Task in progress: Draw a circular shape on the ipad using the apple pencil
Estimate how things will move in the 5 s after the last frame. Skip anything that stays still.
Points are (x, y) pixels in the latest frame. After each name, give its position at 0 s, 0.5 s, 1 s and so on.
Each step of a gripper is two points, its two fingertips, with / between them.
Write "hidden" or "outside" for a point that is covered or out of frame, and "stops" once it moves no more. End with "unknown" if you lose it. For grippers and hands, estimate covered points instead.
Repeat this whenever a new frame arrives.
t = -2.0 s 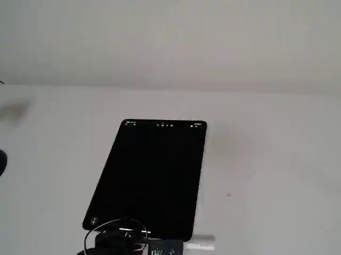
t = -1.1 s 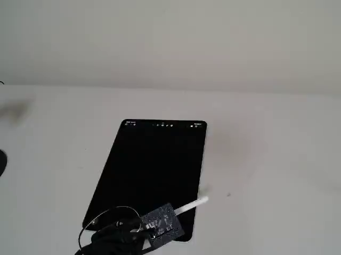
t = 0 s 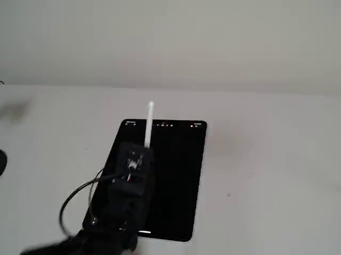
white Apple Pencil: (148, 139) (158, 125) (158, 125) (158, 126) (149, 126) (142, 130) (142, 131) (148, 129) (151, 128) stops
black robot gripper: (142, 165)/(148, 166) (153, 150)/(160, 151) (154, 149)/(160, 150) (155, 149)/(161, 149) (148, 149)/(154, 149) (142, 152)/(148, 151) (143, 153)/(149, 152) (149, 152)/(155, 151) (152, 150)/(159, 148) stops

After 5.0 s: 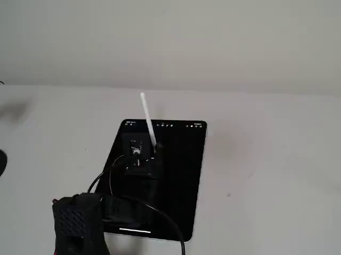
white Apple Pencil: (150, 126) (150, 126) (149, 126) (154, 126) (163, 112) (161, 118) (152, 131) (161, 116) (173, 140) (174, 193) (174, 223)
black robot gripper: (152, 148)/(158, 147) (152, 148)/(158, 147) (152, 148)/(158, 147) (151, 149)/(158, 149) (149, 135)/(155, 138) (150, 141)/(157, 143) (148, 154)/(155, 155) (145, 139)/(151, 142) (138, 142)/(140, 149) (137, 191)/(137, 198) (137, 219)/(137, 226)

